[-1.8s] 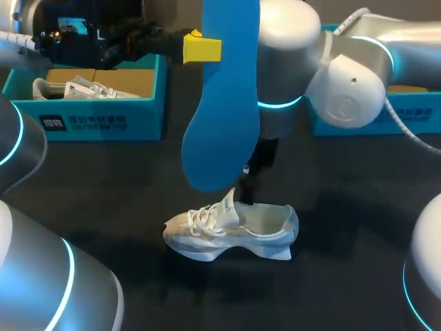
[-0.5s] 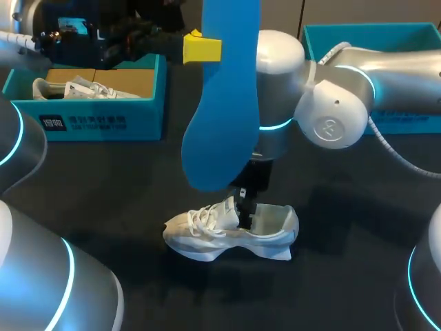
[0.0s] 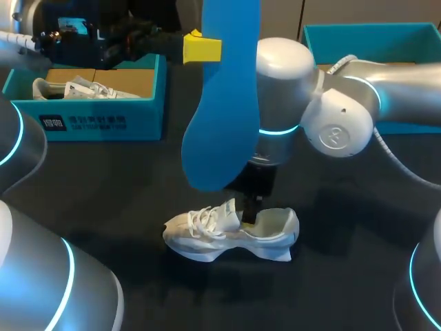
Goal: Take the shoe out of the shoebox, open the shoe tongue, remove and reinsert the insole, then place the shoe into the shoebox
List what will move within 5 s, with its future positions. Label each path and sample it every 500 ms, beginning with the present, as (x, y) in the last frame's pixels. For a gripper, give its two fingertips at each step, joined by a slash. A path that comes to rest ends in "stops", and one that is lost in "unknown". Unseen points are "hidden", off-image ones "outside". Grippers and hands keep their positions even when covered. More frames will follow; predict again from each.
white sneaker: (232, 232) (232, 234) (227, 223) (224, 218) (226, 217) (228, 217) (229, 217) (231, 214) (234, 214) (236, 216) (237, 217)
robot's right gripper: (247, 228)/(250, 215) (248, 221)/(248, 219) (243, 209)/(244, 208) (240, 203)/(241, 202) (243, 207)/(244, 206) (242, 204)/(243, 203) (243, 211)/(245, 211) (244, 214)/(246, 214) (247, 215)/(248, 215) (249, 218)/(250, 218) (242, 213)/(254, 215)

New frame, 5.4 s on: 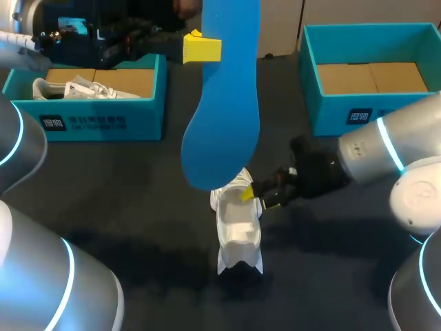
black and blue insole: (225, 88) (225, 88) (225, 88) (225, 88) (225, 81) (226, 67) (224, 59) (219, 62) (218, 69) (221, 78) (216, 92)
robot's left gripper: (222, 49)/(221, 50) (222, 49)/(221, 50) (222, 49)/(221, 50) (222, 49)/(221, 50) (222, 48)/(221, 49) (219, 33)/(218, 35) (222, 47)/(222, 50) (213, 53)/(213, 56) (209, 54)/(209, 56) (214, 71)/(214, 73) (211, 99)/(211, 101)
robot's right gripper: (242, 201)/(262, 207) (262, 198)/(277, 205) (274, 161)/(282, 175) (289, 148)/(293, 168) (292, 137)/(296, 162) stops

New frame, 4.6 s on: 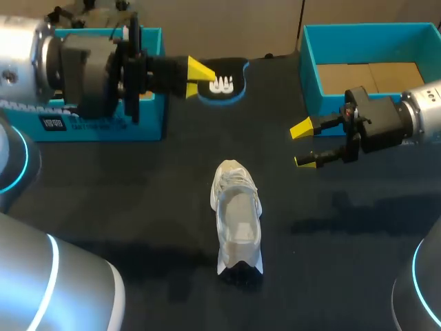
black and blue insole: (221, 81) (214, 97) (214, 105) (217, 123) (217, 135) (218, 140) (219, 145) (220, 149) (223, 149) (226, 150) (228, 150)
robot's left gripper: (214, 78)/(214, 81) (210, 105)/(210, 106) (209, 113)/(209, 115) (213, 133)/(213, 134) (213, 150)/(213, 151) (212, 152)/(212, 153) (210, 161)/(210, 161) (219, 165)/(218, 165) (223, 165)/(223, 166) stops
robot's right gripper: (292, 137)/(296, 161) (292, 137)/(296, 161) (292, 137)/(296, 161) (292, 137)/(296, 161) (292, 137)/(296, 161) (292, 137)/(296, 161) (292, 137)/(296, 161) (282, 129)/(287, 155) (265, 123)/(270, 150) (260, 124)/(265, 152) (249, 120)/(255, 148)

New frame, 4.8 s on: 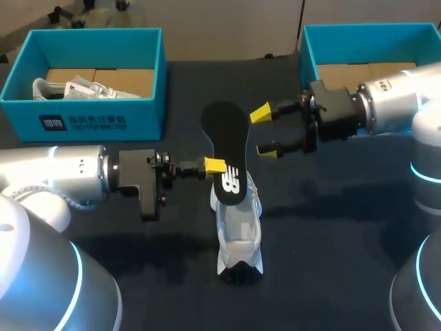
robot's left gripper: (224, 167)/(224, 168) (229, 166)/(229, 167) (229, 166)/(229, 167) (229, 166)/(229, 167) (229, 166)/(229, 167) (229, 166)/(229, 166) (230, 166)/(229, 166) (230, 166)/(229, 166) (230, 165)/(229, 167) (218, 155)/(214, 172) (192, 132)/(180, 158)
robot's right gripper: (252, 122)/(258, 150) (245, 120)/(251, 149) (241, 129)/(245, 144) (239, 133)/(243, 148) (239, 133)/(243, 148) (238, 135)/(241, 148) (232, 137)/(234, 144) (236, 138)/(237, 142) (236, 139)/(236, 141) (235, 142)/(236, 144) (234, 148)/(234, 149)

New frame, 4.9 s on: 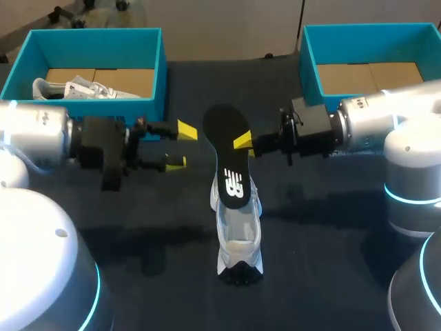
robot's left gripper: (197, 138)/(187, 163) (185, 114)/(167, 143) (194, 100)/(166, 126) (199, 100)/(166, 124) (222, 88)/(182, 105) (231, 87)/(189, 97) (236, 89)/(193, 95) (249, 89)/(205, 94) (243, 83)/(200, 93) (221, 90)/(183, 110) (208, 89)/(179, 118)

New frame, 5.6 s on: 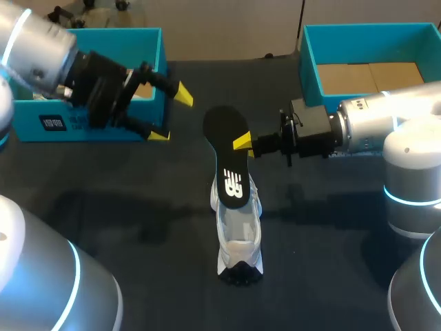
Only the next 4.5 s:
robot's left gripper: (191, 103)/(170, 133) (187, 117)/(177, 151) (187, 117)/(183, 153) (203, 124)/(204, 159) (216, 128)/(218, 154) (224, 130)/(225, 147) (227, 128)/(228, 142) (225, 132)/(227, 142) (228, 136)/(229, 138) (224, 138)/(225, 141)

